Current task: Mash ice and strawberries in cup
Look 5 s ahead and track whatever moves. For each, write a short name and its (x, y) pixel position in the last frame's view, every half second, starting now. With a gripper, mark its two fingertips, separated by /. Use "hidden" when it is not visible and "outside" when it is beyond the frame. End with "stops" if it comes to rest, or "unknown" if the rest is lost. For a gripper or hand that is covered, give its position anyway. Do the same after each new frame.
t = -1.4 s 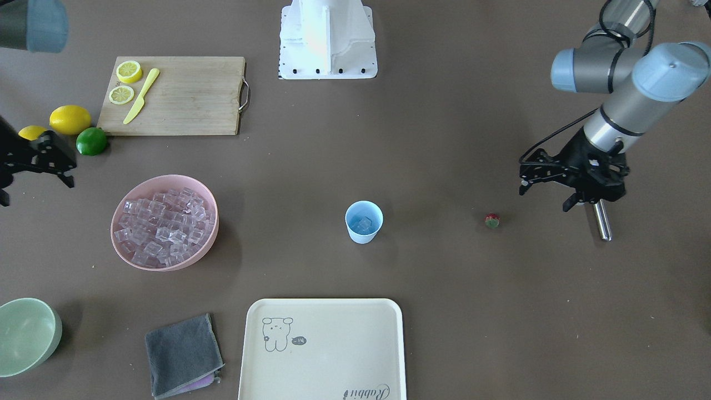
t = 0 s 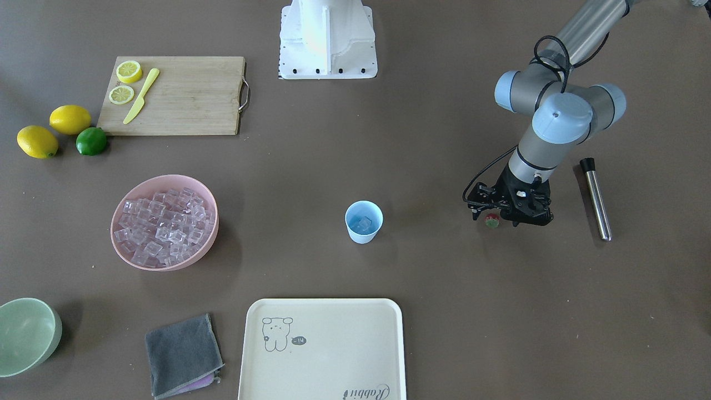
red strawberry: (491, 221) (491, 221) (490, 221) (477, 219) (430, 213) (392, 206) (371, 206) (364, 216) (359, 224) stops
robot's left gripper: (512, 224)/(474, 218) (508, 223)/(475, 218) (497, 225)/(477, 221) (489, 224)/(475, 222) (443, 222)/(429, 220) (388, 207)/(373, 204) (376, 210)/(361, 208) (373, 218)/(358, 216) (371, 216)/(352, 214) (418, 224)/(376, 220) (559, 235)/(519, 234)

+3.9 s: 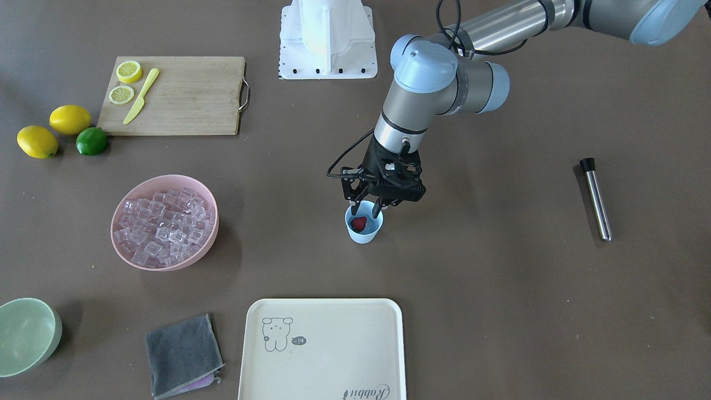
robot's left gripper: (371, 217)/(354, 214) (399, 219)/(358, 214) (533, 237)/(492, 235) (616, 217)/(578, 216) (643, 212)/(606, 213) (642, 217)/(605, 217) (636, 218)/(600, 218) (628, 216)/(593, 216) (619, 216)/(589, 215) (608, 217)/(592, 217) (602, 220)/(591, 219)

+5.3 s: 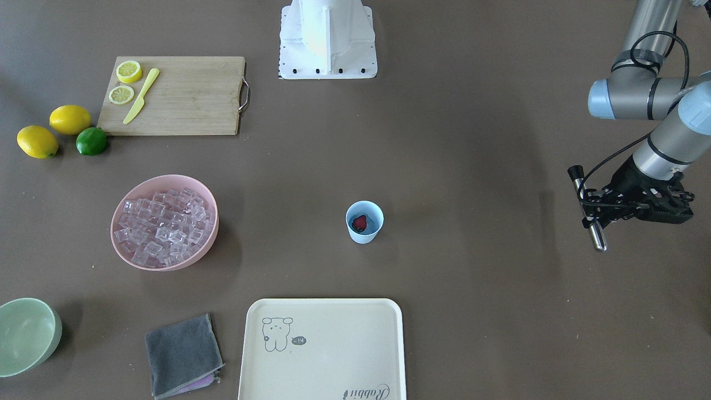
steel muddler with black tip: (588, 208) (520, 216) (464, 220) (431, 218) (397, 215) (390, 220) (388, 226) (383, 231) (377, 236) stops
robot's left gripper: (596, 228)/(585, 227) (558, 238)/(545, 237) (460, 235)/(445, 233) (429, 222)/(414, 219) (411, 227)/(395, 225) (403, 233)/(388, 231) (401, 238)/(386, 237) (390, 238)/(375, 236) (384, 244)/(367, 242) stops

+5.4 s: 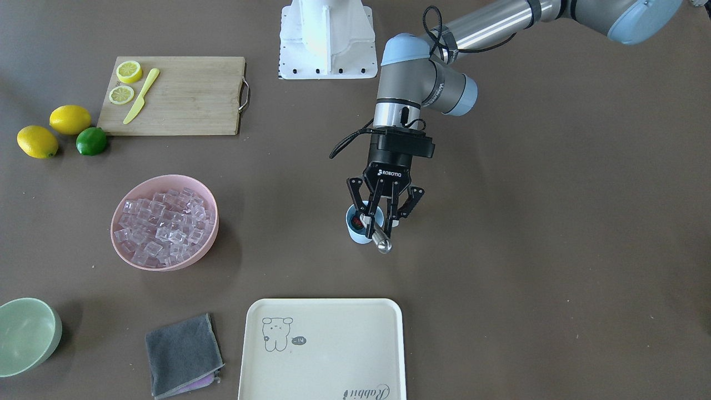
steel muddler with black tip: (375, 232) (420, 241) (480, 240) (569, 221) (648, 205) (629, 205) (619, 206) stops
robot's left gripper: (383, 242)/(369, 241) (402, 246)/(386, 243) (500, 269)/(484, 268) (624, 242)/(611, 242) (657, 224)/(644, 223) (635, 221)/(620, 219) (670, 219)/(632, 215) outside outside outside outside

